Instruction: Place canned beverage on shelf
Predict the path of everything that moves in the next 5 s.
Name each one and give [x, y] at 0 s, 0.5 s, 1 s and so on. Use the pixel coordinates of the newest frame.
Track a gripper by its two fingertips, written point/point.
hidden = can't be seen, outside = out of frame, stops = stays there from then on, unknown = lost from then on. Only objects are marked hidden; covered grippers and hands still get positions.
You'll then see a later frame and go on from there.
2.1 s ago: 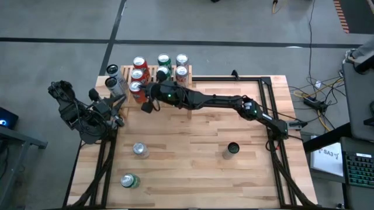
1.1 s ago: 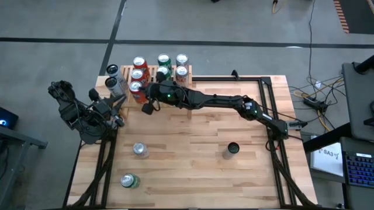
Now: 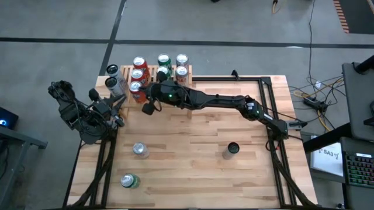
robot's left gripper: [125, 95]/[126, 96] [126, 97]/[128, 98] [138, 110]/[139, 112] [151, 144]/[152, 146] [144, 160]/[144, 162] [123, 178]/[123, 180] [119, 176]/[121, 188] [124, 170]/[125, 187] [126, 170]/[128, 187] [128, 170]/[129, 186] [129, 170]/[131, 186]
robot's right gripper: [140, 88]/[140, 88] [142, 92]/[142, 92] [167, 106]/[167, 106] [198, 111]/[198, 111] [205, 119]/[205, 119] [205, 126]/[205, 126] [201, 126]/[201, 126] stops

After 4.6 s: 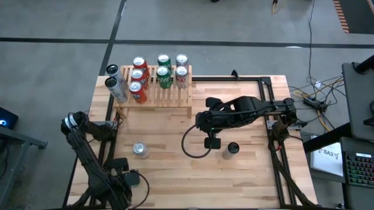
green soda can: [130, 181] [130, 181] [135, 176] [153, 157] [165, 122] [166, 99] [165, 95] stops
robot's left gripper: [128, 171]/[130, 187] [129, 170]/[131, 185] [128, 172]/[130, 186] [146, 154]/[147, 170] [164, 107]/[164, 121] [161, 86]/[161, 99] [161, 88]/[159, 100] [162, 84]/[160, 98] [164, 84]/[162, 98] [162, 82]/[160, 97] [157, 82]/[156, 96]
robot's right gripper: [201, 126]/[201, 126] [201, 127]/[201, 127] [200, 128]/[200, 128] [209, 130]/[209, 130] [215, 128]/[215, 128] [215, 129]/[215, 128] [215, 128]/[215, 128] [215, 128]/[215, 128] [215, 128]/[215, 128] [214, 128]/[214, 128] [201, 128]/[201, 128]

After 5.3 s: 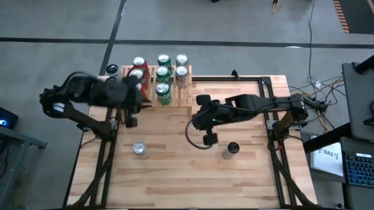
robot's left gripper: [152, 101]/[152, 104] [151, 109]/[151, 109] [158, 113]/[158, 113] [160, 104]/[160, 104] [160, 103]/[160, 103] [159, 101]/[159, 101] [159, 100]/[159, 100] [159, 100]/[159, 100] stops
robot's right gripper: [192, 123]/[192, 122] [176, 102]/[176, 102] [178, 96]/[178, 95] [176, 91]/[176, 90] [173, 89]/[173, 89] [171, 90]/[171, 90] [170, 92]/[170, 92] [170, 94]/[170, 94] [172, 89]/[172, 89] [171, 91]/[172, 91] [171, 93]/[171, 93]

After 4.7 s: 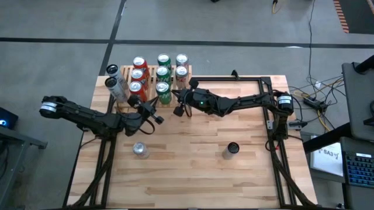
robot's left gripper: [158, 97]/[158, 97] [157, 96]/[157, 96] [157, 97]/[157, 97] [155, 101]/[155, 101] [149, 107]/[149, 107] [144, 107]/[144, 107] [147, 109]/[147, 109] [146, 107]/[146, 107] [147, 107]/[147, 107] [149, 109]/[149, 109] [149, 109]/[149, 109]
robot's right gripper: [171, 91]/[171, 91] [171, 95]/[171, 94] [171, 95]/[171, 95] [170, 98]/[170, 98] [176, 99]/[176, 99] [186, 113]/[186, 113] [209, 124]/[209, 124] [226, 135]/[226, 135] [234, 151]/[234, 151] [237, 141]/[237, 141] [234, 149]/[239, 141]

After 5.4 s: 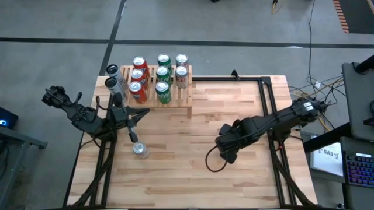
tall white can with black lid: hidden hidden hidden hidden [198, 138] [189, 137] [187, 140] [187, 138] [187, 134] [188, 131] [189, 126]
robot's left gripper: [149, 109]/[149, 109] [149, 109]/[149, 109] [150, 109]/[150, 109] [153, 116]/[154, 117] [169, 131]/[171, 141] [177, 133]/[180, 145] [181, 134]/[185, 145] [183, 135]/[187, 144] [182, 133]/[185, 140] [170, 129]/[173, 134] [160, 133]/[160, 133]
robot's right gripper: [229, 152]/[238, 140] [229, 155]/[237, 142] [225, 158]/[233, 146] [221, 153]/[225, 145] [200, 142]/[203, 132] [192, 141]/[195, 131] [189, 144]/[191, 134] [188, 145]/[190, 135] [183, 146]/[185, 131] [180, 141]/[182, 121] [189, 134]/[191, 118]

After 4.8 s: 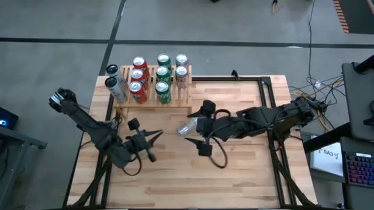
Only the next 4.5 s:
tall white can with black lid: [189, 127] [189, 125] [189, 125] [188, 124] [190, 129] [193, 135] [197, 139] stops
robot's left gripper: [162, 130]/[163, 131] [159, 133]/[160, 134] [158, 131]/[159, 132] [158, 129]/[161, 135] [158, 128]/[162, 136] [165, 127]/[171, 139] [186, 138]/[188, 152] [189, 139]/[191, 153] [188, 133]/[193, 149] [195, 132]/[197, 148]
robot's right gripper: [184, 138]/[185, 118] [199, 128]/[200, 113] [198, 125]/[196, 112] [199, 129]/[196, 117] [200, 128]/[198, 120] [203, 142]/[202, 132] [210, 145]/[209, 136] [211, 145]/[211, 136] [212, 145]/[213, 136] [214, 145]/[214, 136]

